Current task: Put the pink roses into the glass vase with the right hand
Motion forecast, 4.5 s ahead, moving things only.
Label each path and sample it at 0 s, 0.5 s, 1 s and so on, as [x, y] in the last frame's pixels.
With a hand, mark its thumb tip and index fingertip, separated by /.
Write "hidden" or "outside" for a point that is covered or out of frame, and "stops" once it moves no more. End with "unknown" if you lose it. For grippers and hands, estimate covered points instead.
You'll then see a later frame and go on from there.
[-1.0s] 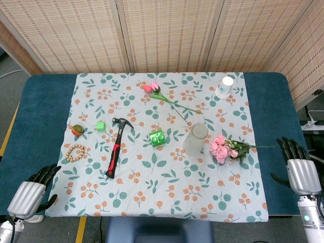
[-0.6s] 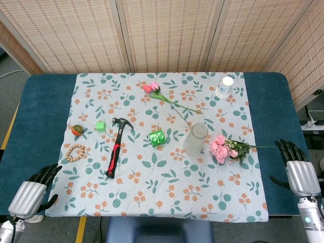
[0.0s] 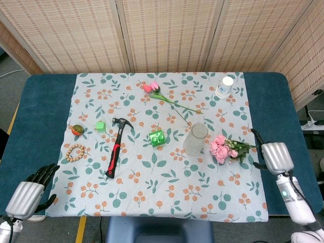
pink rose bouquet: [230, 149] [230, 150] [231, 153] [242, 143] [236, 137] [210, 135] [209, 132] [218, 128] [214, 136] [209, 133]
right robot hand: [254, 163]/[252, 130] [237, 160]/[231, 130] [234, 159]/[230, 142] [249, 153]/[243, 131] [246, 145]/[236, 122] [222, 140]/[211, 119] [220, 138]/[212, 118] [229, 136]/[222, 116] [228, 142]/[220, 104] [231, 146]/[232, 118]

